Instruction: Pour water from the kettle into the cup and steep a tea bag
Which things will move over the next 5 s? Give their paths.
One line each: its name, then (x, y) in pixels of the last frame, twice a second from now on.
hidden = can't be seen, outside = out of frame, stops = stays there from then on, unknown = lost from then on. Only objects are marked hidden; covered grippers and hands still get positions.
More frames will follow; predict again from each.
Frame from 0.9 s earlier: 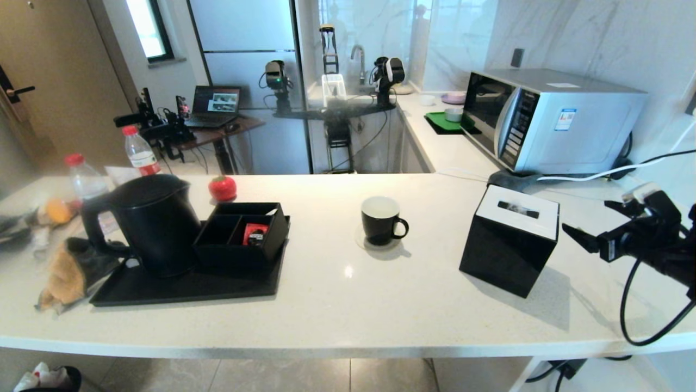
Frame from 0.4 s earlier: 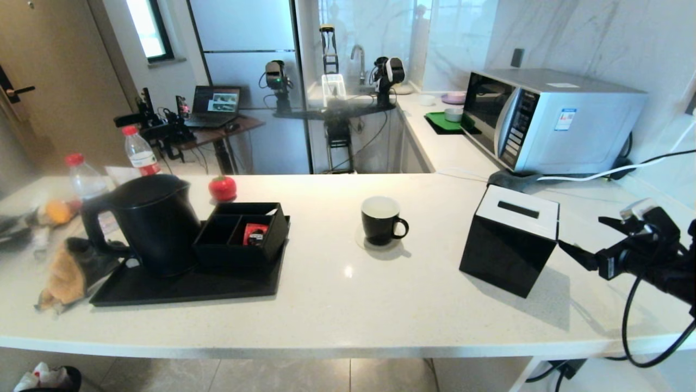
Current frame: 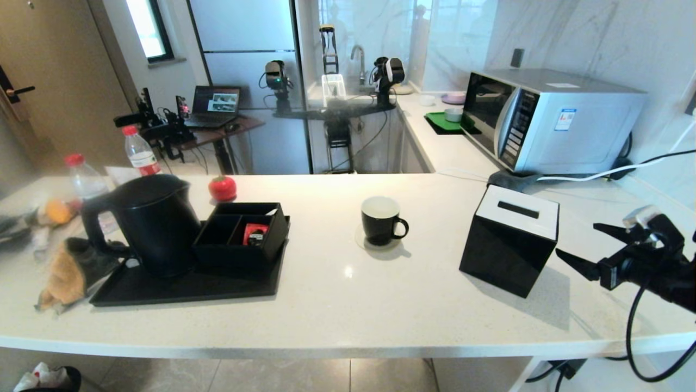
robot's right gripper: (595, 237) (598, 231) (621, 229) (645, 206) (673, 212) (689, 218) outside outside outside outside outside

